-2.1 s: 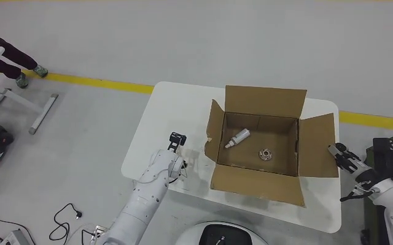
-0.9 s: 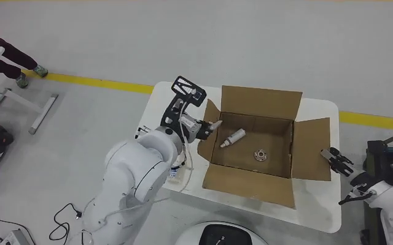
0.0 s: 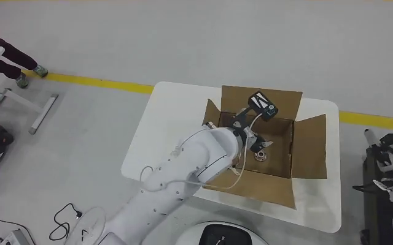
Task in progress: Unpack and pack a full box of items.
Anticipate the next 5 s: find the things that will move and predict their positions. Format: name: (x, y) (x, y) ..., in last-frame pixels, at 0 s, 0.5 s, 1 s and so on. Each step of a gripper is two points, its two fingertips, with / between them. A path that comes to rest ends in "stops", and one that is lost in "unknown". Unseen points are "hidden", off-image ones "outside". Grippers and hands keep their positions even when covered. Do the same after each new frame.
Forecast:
open cardboard box: (260, 146) (263, 146) (265, 147) (267, 147) (269, 147) (272, 147) (274, 147) (276, 146) stops
round metal flange: (260, 156) (262, 155) (263, 154) (265, 154) (266, 153) (268, 152) (269, 152) (271, 151) stops
robot's left gripper: (241, 111)/(273, 146) (241, 115)/(272, 147) (241, 115)/(272, 147) (241, 115)/(272, 147) (241, 115)/(272, 147) (241, 115)/(272, 147) (241, 115)/(272, 147) (241, 115)/(272, 147) (241, 115)/(272, 147) (241, 121)/(265, 153) (241, 121)/(263, 151)
robot's right gripper: (364, 131)/(390, 135) (380, 126)/(380, 126) stops

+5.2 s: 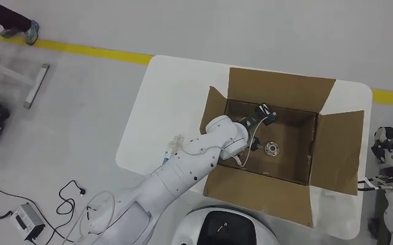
small white bottle: hidden hidden hidden hidden hidden hidden hidden hidden (270, 111) (258, 103) (230, 103)
robot's left gripper: (241, 121)/(263, 151) (241, 121)/(264, 150) (237, 120)/(260, 147) (238, 120)/(260, 147) (242, 126)/(257, 143) (250, 130)/(256, 136) (269, 125)/(275, 132) (275, 123)/(283, 133) (269, 112)/(278, 122) (258, 98)/(268, 108) (218, 95)/(230, 103)
robot's right gripper: (380, 126)/(380, 126) (380, 126)/(380, 126) (380, 126)/(380, 126) (380, 126)/(380, 126) (380, 126)/(380, 126) (380, 126)/(380, 126) (380, 126)/(380, 126) (376, 126)/(391, 126) (374, 146)/(381, 142) (344, 157)/(353, 151) (347, 148)/(347, 148)

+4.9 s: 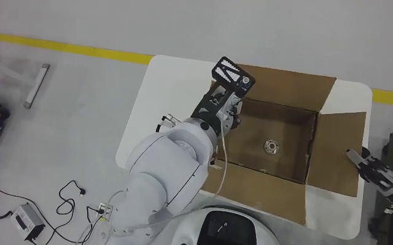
open cardboard box: (277, 143) (276, 142) (276, 141) (284, 138) (290, 137) (293, 136) stops
small white bottle: (233, 102) (214, 107) (202, 110) (193, 120) (200, 137) (204, 146) (202, 151) (196, 159) (195, 158) (195, 158) hidden
round metal flange: (271, 146) (273, 144) (273, 144) (279, 142) (284, 141) stops
robot's left gripper: (227, 93)/(238, 102) (206, 101)/(218, 108) (190, 108)/(202, 113) (182, 123)/(193, 127) (190, 141)/(200, 145) (196, 155)/(204, 158) (196, 156)/(204, 159) (190, 164)/(198, 167) (190, 161)/(198, 163) (189, 161)/(197, 163) (178, 157)/(209, 165)
robot's right gripper: (345, 150)/(346, 150) (350, 142)/(350, 142) (351, 141)/(351, 141) (361, 135)/(361, 135) (370, 132)/(370, 132) stops

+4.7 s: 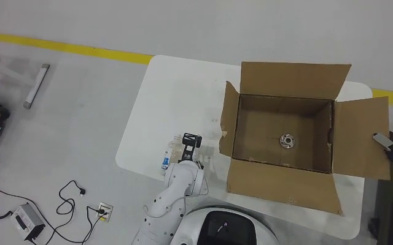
robot's left gripper: (184, 160)/(200, 164) (178, 151)/(212, 162) (175, 134)/(213, 149) (165, 119)/(209, 133) (165, 102)/(213, 118) (170, 98)/(218, 116) (170, 98)/(218, 116) (170, 98)/(219, 116) (177, 95)/(228, 113) stops
robot's right gripper: (373, 134)/(373, 134) (374, 133)/(374, 133) (380, 131)/(380, 132) outside (371, 133)/(377, 128) (370, 132)/(370, 132) (320, 133)/(320, 133) (305, 133)/(305, 133) (298, 133)/(298, 133) (293, 129)/(293, 129) (294, 128)/(294, 127)

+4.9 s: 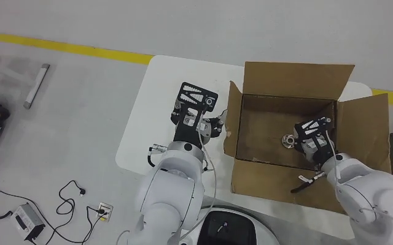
round metal flange: (289, 141) (289, 141) (289, 141) (289, 141) hidden hidden hidden hidden hidden (314, 115) (316, 117)
robot's right gripper: (292, 128)/(293, 128) (292, 130)/(292, 130) (285, 133)/(291, 129) (281, 144)/(298, 132) (280, 144)/(294, 134) (281, 141)/(295, 132) (281, 142)/(293, 133) (280, 143)/(292, 135) (283, 138)/(289, 135) (295, 119)/(301, 116) (314, 113)/(322, 110)

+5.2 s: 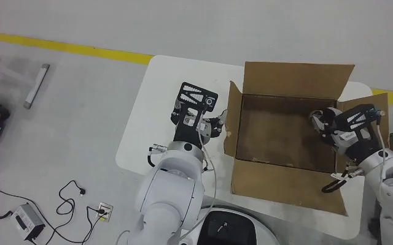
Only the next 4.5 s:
round metal flange: (317, 118) (336, 117) (365, 117) (389, 127) hidden hidden (356, 179) (348, 190) (346, 202) (344, 204)
robot's right gripper: (313, 117)/(320, 113) (319, 115)/(327, 111) (366, 112)/(377, 109) outside outside (384, 158)/outside (353, 171)/(361, 172) (349, 187)/(357, 187) (342, 199)/(350, 200) (333, 198)/(347, 199)

